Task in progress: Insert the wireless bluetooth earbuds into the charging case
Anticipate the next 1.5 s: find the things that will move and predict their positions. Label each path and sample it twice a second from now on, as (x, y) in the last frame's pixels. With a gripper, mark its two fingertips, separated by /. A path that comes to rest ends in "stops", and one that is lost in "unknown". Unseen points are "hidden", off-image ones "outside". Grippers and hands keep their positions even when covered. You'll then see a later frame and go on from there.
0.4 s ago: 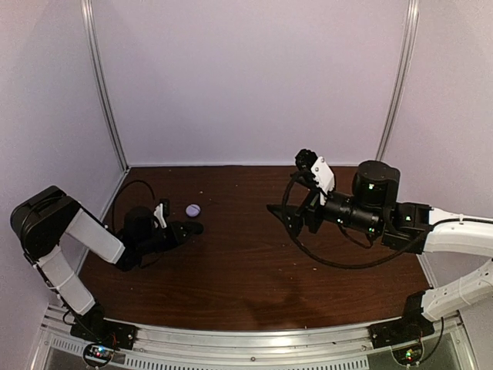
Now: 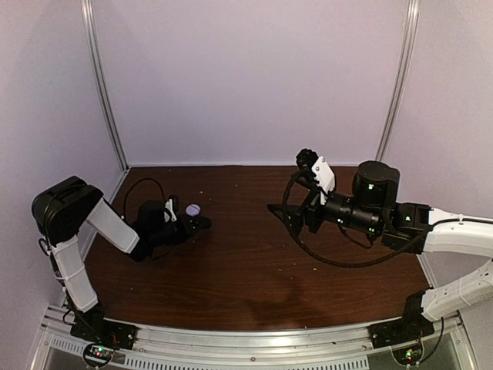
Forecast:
robot's left gripper: (200, 225)/(203, 223) (207, 223)/(211, 218) (199, 222)/(215, 210) (180, 214)/(201, 205)
robot's right gripper: (269, 206)/(293, 177) (275, 198)/(299, 173) (281, 187)/(303, 169) (286, 185)/(306, 178)

